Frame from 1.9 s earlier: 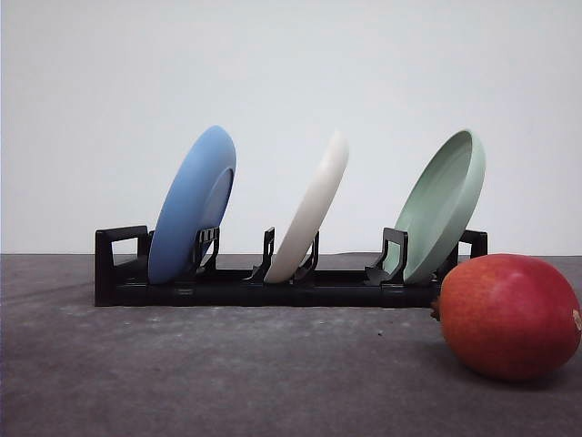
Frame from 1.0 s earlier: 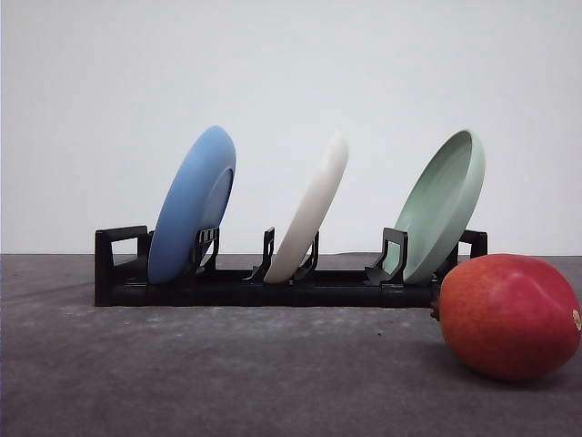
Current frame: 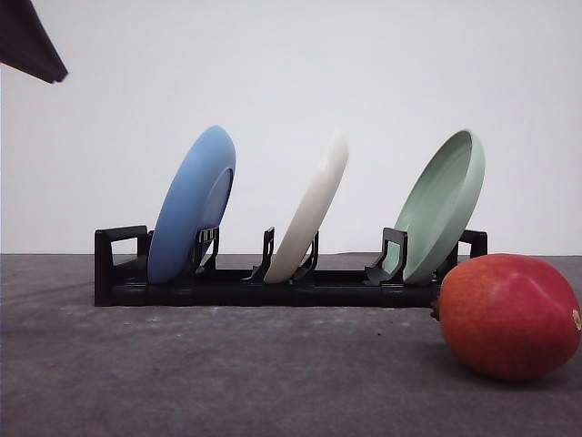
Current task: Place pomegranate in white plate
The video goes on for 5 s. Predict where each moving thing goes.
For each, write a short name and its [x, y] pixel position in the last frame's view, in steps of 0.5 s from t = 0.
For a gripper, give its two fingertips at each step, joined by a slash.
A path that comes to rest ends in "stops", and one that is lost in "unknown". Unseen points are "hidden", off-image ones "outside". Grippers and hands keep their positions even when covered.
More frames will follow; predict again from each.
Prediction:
white plate: [307, 207] [307, 207] [307, 207] [307, 207] [307, 207] [307, 207] [306, 183] [283, 147] [234, 102] [176, 68] [164, 173]
robot's left gripper: [67, 74]/[68, 74] [79, 70]/[107, 61] [211, 57]/[236, 47] [298, 134]/[327, 133] [323, 195]/[353, 200] [336, 200]/[344, 201] [343, 181]/[343, 181] [334, 102]/[335, 102] outside outside [239, 57]/[240, 56]

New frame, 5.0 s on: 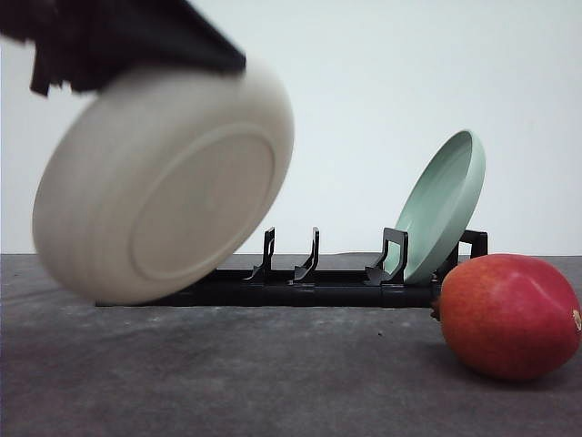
white plate: [164, 182] [210, 252] [257, 322] [259, 346] [259, 356] stops
red pomegranate: [509, 317] [509, 317] [509, 317] [509, 317] [509, 317] [509, 317] [509, 317] [509, 317] [509, 317] [501, 295] [476, 229]
robot's left gripper: [239, 57]/[240, 56] [309, 223]/[309, 223] [344, 335]/[344, 337] [351, 332]/[362, 357] [308, 301]/[342, 306] [147, 182]/[173, 163] [5, 160]/[39, 144] outside/[15, 143] outside/[22, 137] stops
robot's right gripper: outside outside outside outside outside outside outside [573, 160]/outside [460, 231]/[532, 246] [454, 322]/[520, 327] [454, 265]/[514, 273]

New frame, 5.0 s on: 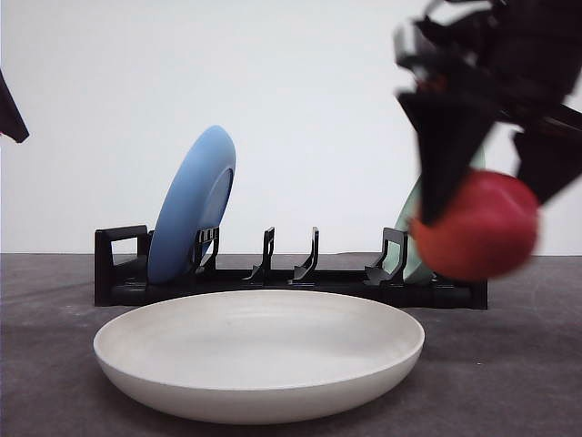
red pomegranate: [475, 225] [396, 255] [318, 285] [255, 310] stops
robot's left gripper: outside/[21, 138] outside/[19, 139] outside/[19, 139] outside/[19, 139] outside/[19, 139] outside/[19, 139] outside outside outside outside outside
robot's right gripper: [428, 240]/[486, 252] [252, 208]/[309, 229] [202, 311]/[268, 320] [193, 261]/[269, 279] [315, 157]/[372, 182] [479, 185]/[541, 209] [514, 200]/[518, 202] stops

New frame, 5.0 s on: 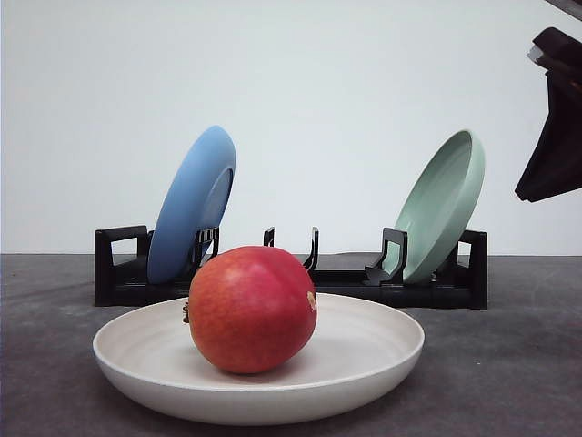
robot's right gripper: [511, 197]/[515, 198] [511, 197]/[515, 198] [521, 191]/[525, 192] outside outside outside stops

